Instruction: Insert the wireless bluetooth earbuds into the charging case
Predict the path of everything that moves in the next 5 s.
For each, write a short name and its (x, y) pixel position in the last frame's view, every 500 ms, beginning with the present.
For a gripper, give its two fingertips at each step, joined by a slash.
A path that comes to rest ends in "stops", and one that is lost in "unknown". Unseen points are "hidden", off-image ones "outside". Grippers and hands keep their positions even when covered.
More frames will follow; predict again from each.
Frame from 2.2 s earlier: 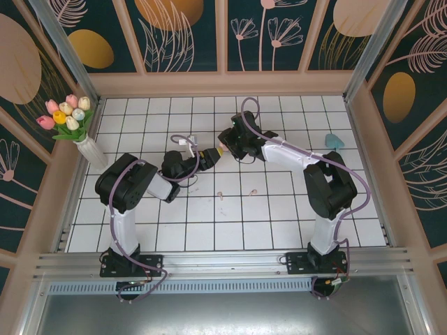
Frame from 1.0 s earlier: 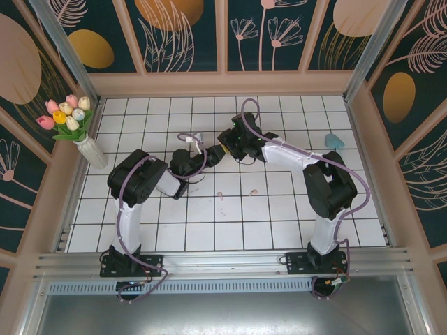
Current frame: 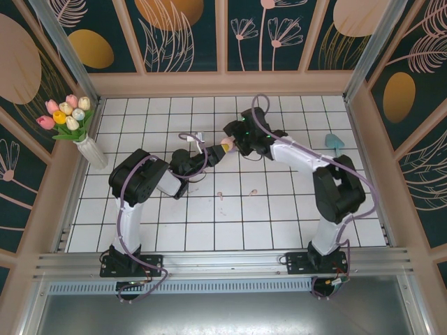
pink charging case: (228, 144) (231, 144) (234, 144) (237, 144) (238, 142) (239, 142) (240, 142) (240, 142) (240, 142) (240, 140) (240, 137)
robot's left gripper: (225, 147)/(227, 146) (232, 145)/(234, 145) (236, 147)/(237, 148) (236, 147)/(237, 147) (236, 144)/(237, 145) stops
robot's right gripper: (227, 132)/(236, 144) (249, 136)/(260, 144) (242, 142)/(251, 145) (241, 145)/(250, 148) (247, 144)/(255, 148) (250, 148)/(256, 151) (248, 147)/(253, 149) (247, 146)/(252, 147) (245, 142)/(249, 144) (244, 141)/(246, 142) (244, 141)/(244, 141)

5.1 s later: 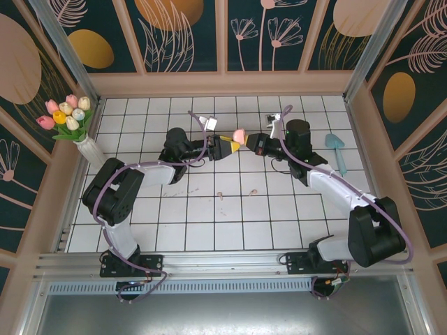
pink charging case: (240, 137) (244, 130) (244, 125) (236, 130) (238, 142) (236, 143) (234, 143) (233, 142) (233, 142) (229, 140) (217, 135)
robot's left gripper: (237, 142)/(238, 145) (230, 127)/(238, 136) (202, 105)/(222, 116) (202, 93)/(223, 109) (221, 117)/(228, 127) (225, 137)/(227, 142) (229, 143)/(230, 147) (232, 145)/(233, 149) (233, 146)/(234, 149) (234, 147)/(234, 148) (231, 149)/(232, 150)
robot's right gripper: (244, 139)/(244, 139) (249, 133)/(249, 133) (251, 126)/(251, 126) (242, 129)/(242, 129) (246, 141)/(246, 141) (243, 141)/(243, 141) (240, 141)/(240, 140) (238, 142)/(238, 142) (238, 142)/(238, 142) (239, 142)/(239, 142) (248, 130)/(260, 125)

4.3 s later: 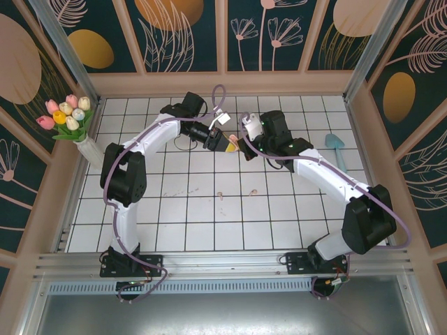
pink charging case: (233, 142) (222, 137) (210, 132) (197, 127) (179, 121) (168, 118) (167, 118) (171, 119) (174, 120) stops
robot's left gripper: (234, 147)/(234, 148) (234, 148)/(234, 150) (223, 138)/(225, 140) (199, 127)/(203, 130) (179, 120)/(184, 122) (171, 118)/(176, 119) (170, 117)/(175, 119) (174, 119)/(179, 120) (178, 120)/(182, 122) stops
robot's right gripper: (238, 142)/(239, 142) (238, 141)/(247, 136) (251, 136)/(263, 136) (228, 184)/(241, 185) (216, 193)/(227, 192) (215, 196)/(225, 194) (218, 195)/(224, 194) (220, 194)/(223, 194) (224, 193)/(227, 192) (224, 194)/(230, 193) (224, 192)/(232, 192)

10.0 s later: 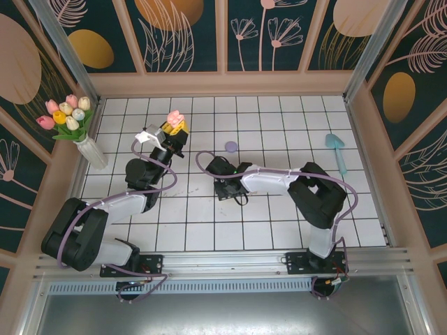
pink earbud: (253, 192) hidden hidden hidden hidden hidden (247, 201) (247, 201) hidden hidden hidden
robot's right gripper: (226, 191)/(228, 191) (228, 187)/(229, 187) (235, 185)/(241, 184) (257, 187)/(264, 188) (248, 188)/(255, 189) (234, 192)/(241, 192) (230, 191)/(237, 190) (228, 195)/(235, 193) (227, 196)/(234, 194) stops

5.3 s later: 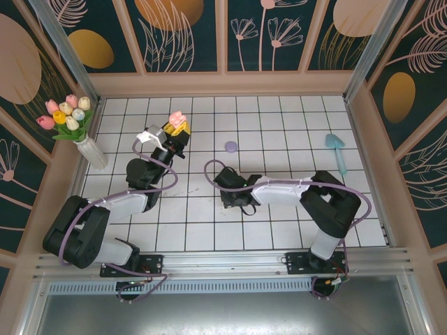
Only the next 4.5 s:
pink charging case: (177, 119) (178, 120) (178, 120) (178, 120) (178, 120) (178, 120) (178, 120) (180, 121) (191, 125) (203, 129)
robot's left gripper: (181, 120)/(186, 122) (182, 121)/(187, 123) (182, 121)/(187, 123) (183, 121)/(187, 123) (182, 120)/(187, 123) (182, 120)/(187, 123) (182, 120)/(187, 123) (184, 121)/(188, 124) (197, 126)/(200, 130) (209, 133)/(212, 138)
robot's right gripper: (230, 197)/(232, 197) (238, 193)/(239, 193) (245, 192)/(251, 193) (249, 197)/(255, 198) (246, 197)/(252, 199) (246, 199)/(252, 200) (247, 199)/(251, 200) (250, 190)/(252, 191) (250, 154)/(252, 155) (240, 117)/(241, 117)

